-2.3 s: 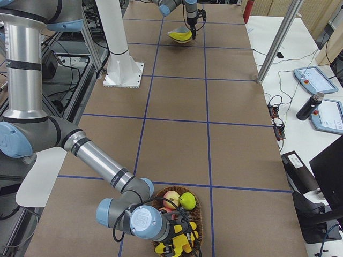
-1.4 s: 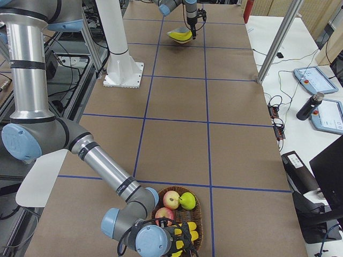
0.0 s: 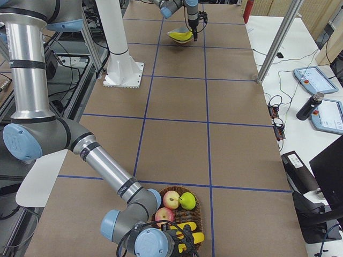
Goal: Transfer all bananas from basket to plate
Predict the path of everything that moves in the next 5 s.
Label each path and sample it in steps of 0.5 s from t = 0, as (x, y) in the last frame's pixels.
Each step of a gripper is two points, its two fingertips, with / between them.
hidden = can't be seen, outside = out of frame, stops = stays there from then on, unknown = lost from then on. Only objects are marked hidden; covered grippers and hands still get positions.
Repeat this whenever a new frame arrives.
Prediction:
straight yellow banana: (183, 240) (197, 222) (210, 201) (217, 157) (213, 120) (205, 98) (196, 84) (189, 71) (188, 68) (188, 65) (188, 63)
robot's left gripper: (193, 33)/(195, 40) (194, 34)/(196, 41) (196, 36)/(199, 40) (194, 46)/(197, 47) (190, 54)/(194, 52) (189, 58)/(194, 55) (190, 60)/(195, 57) (191, 63)/(197, 60) (190, 65)/(195, 63) stops
robot's right gripper: (171, 239)/(173, 249) (182, 232)/(184, 242) (197, 195)/(198, 205) (208, 152)/(208, 159) (203, 118)/(203, 125) (195, 90)/(194, 96) (187, 78)/(187, 84) (179, 70)/(179, 76) (177, 65)/(178, 71) (178, 64)/(179, 70) (179, 62)/(179, 67)

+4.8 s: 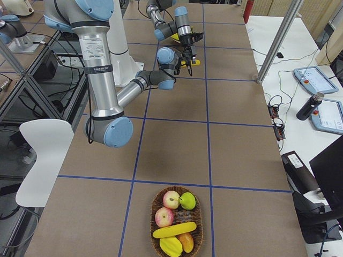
straight yellow banana: (188, 63) (187, 63) (185, 58) (184, 52) (183, 43) (182, 34) (181, 30) (181, 31) stops
robot's left gripper: (188, 66)/(194, 64) (190, 67)/(192, 67) (190, 66)/(192, 65) (187, 53)/(188, 54) (187, 39)/(187, 42) (186, 31)/(185, 35) (183, 33)/(182, 37) (182, 33)/(182, 38) (183, 33)/(182, 38) (184, 30)/(182, 40) (187, 29)/(185, 39)
robot's right gripper: (179, 62)/(179, 68) (179, 61)/(179, 68) (179, 61)/(180, 75) (184, 70)/(184, 84) (188, 75)/(188, 89) (190, 77)/(189, 92) (190, 78)/(189, 92) (190, 78)/(189, 92) (190, 79)/(189, 94) stops

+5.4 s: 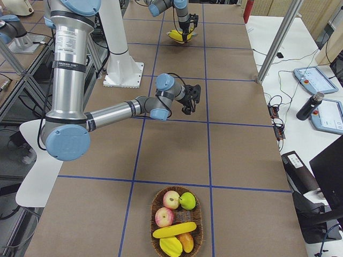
curved yellow banana: (175, 230) (175, 230) (175, 230) (175, 230) (175, 230) (175, 230) (176, 229) (184, 222) (192, 214) (206, 171) (214, 131)
pale yellow-pink apple: (171, 200) (171, 200) hidden hidden (171, 200) (171, 200) (172, 199) (175, 196) (177, 194) stops
red apple: (164, 217) (164, 217) (164, 217) (164, 217) hidden hidden hidden hidden (169, 211) stops
red-orange mango: (184, 238) (184, 238) (184, 238) (184, 238) (184, 238) (184, 238) (184, 238) (187, 235) (189, 232) stops
yellow starfruit: (171, 246) (171, 246) (171, 246) (171, 246) (171, 246) (171, 246) (172, 246) (174, 243) (177, 240) stops
robot's left gripper: (187, 33)/(186, 42) (189, 36)/(187, 44) (190, 36)/(189, 42) (189, 35)/(188, 42) (189, 35)/(188, 42) (189, 36)/(188, 42) (189, 35)/(188, 42) (188, 35)/(188, 42) (188, 36)/(187, 42) (189, 38)/(189, 44) (192, 46)/(192, 49)
robot's right gripper: (195, 97)/(193, 111) (197, 136)/(196, 152) (188, 182)/(189, 202) (179, 205)/(180, 227) (174, 212)/(175, 234) (173, 218)/(174, 240) (177, 226)/(178, 236) (187, 219)/(188, 229) (193, 208)/(194, 219) (203, 173)/(204, 182) (212, 124)/(213, 132)

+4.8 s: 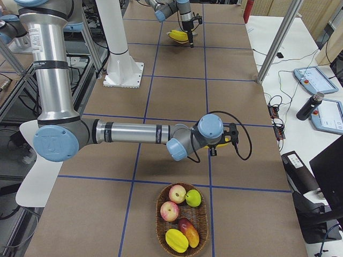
curved yellow banana: (215, 142) (212, 111) (208, 81) (201, 74) (194, 66) (192, 63) (191, 60) (190, 58) (191, 55) (192, 45) (193, 34)
robot's left gripper: (191, 43)/(192, 47) (189, 50)/(189, 53) (184, 54)/(182, 56) (179, 56)/(177, 57) (180, 58)/(177, 59) (180, 59)/(178, 60) (181, 60)/(179, 61) (180, 62)/(179, 63) (181, 61)/(180, 62) (181, 51)/(180, 53) (184, 37)/(183, 40)
robot's right gripper: (211, 140)/(212, 148) (210, 101)/(210, 108) (205, 79)/(205, 86) (198, 66)/(198, 72) (193, 61)/(192, 67) (190, 57)/(189, 63) (189, 54)/(189, 60) (189, 53)/(189, 60) (191, 51)/(191, 65) (198, 65)/(197, 79) (201, 76)/(199, 91)

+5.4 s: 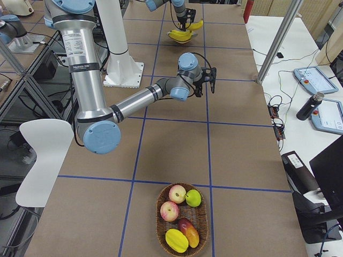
curved yellow banana: (193, 26) (192, 18) (186, 24) (184, 28) stops
robot's left gripper: (185, 26)/(184, 30) (184, 16)/(182, 20) (179, 19)/(177, 23) (178, 21)/(175, 25) (177, 21)/(175, 24) (178, 18)/(173, 26) (179, 18)/(174, 28) (183, 20)/(178, 30) (190, 21)/(187, 30) (204, 16)/(202, 22) (207, 10)/(205, 16)
robot's right gripper: (203, 80)/(201, 94) (204, 83)/(202, 98) (204, 84)/(202, 98) (203, 84)/(202, 98) (203, 83)/(202, 98) (203, 83)/(202, 97) (203, 82)/(202, 97) (204, 84)/(203, 98) (207, 98)/(206, 113) (210, 112)/(210, 127) (203, 127)/(204, 143)

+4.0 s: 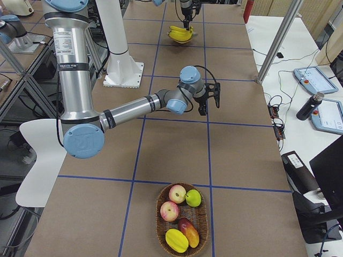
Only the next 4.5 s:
robot's left gripper: (190, 21)/(187, 30) (204, 16)/(202, 23) (208, 10)/(205, 16) (204, 8)/(202, 13) stops
robot's right gripper: (207, 98)/(206, 113) (210, 112)/(210, 126) (203, 127)/(204, 143) (200, 136)/(201, 153) (201, 140)/(201, 157) stops

